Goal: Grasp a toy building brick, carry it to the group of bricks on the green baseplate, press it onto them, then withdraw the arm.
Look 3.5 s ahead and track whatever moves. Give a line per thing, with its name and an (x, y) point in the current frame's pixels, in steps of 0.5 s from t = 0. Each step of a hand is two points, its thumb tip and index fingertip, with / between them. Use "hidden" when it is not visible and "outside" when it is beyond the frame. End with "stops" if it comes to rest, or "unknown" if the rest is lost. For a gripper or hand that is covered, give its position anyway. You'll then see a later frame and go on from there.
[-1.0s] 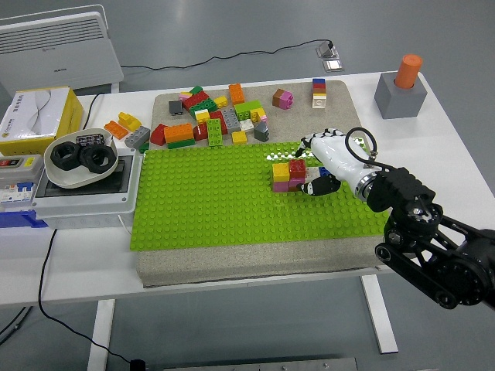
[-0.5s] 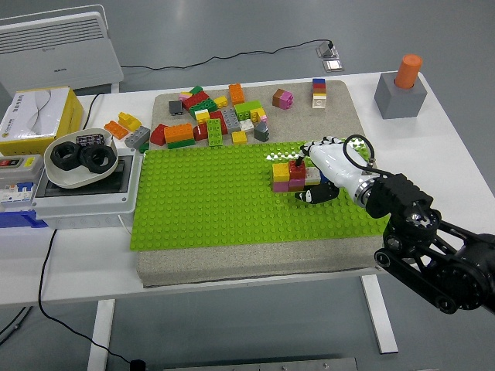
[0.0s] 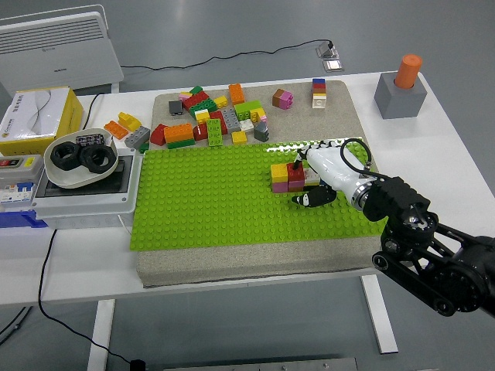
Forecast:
white and black robot hand: (292, 199)/(294, 168) (294, 199)/(295, 169) (295, 200)/(297, 169) (295, 195)/(299, 165) (307, 179)/(315, 148) (355, 166)/(371, 135) (406, 158)/(424, 124) (411, 158)/(428, 124)

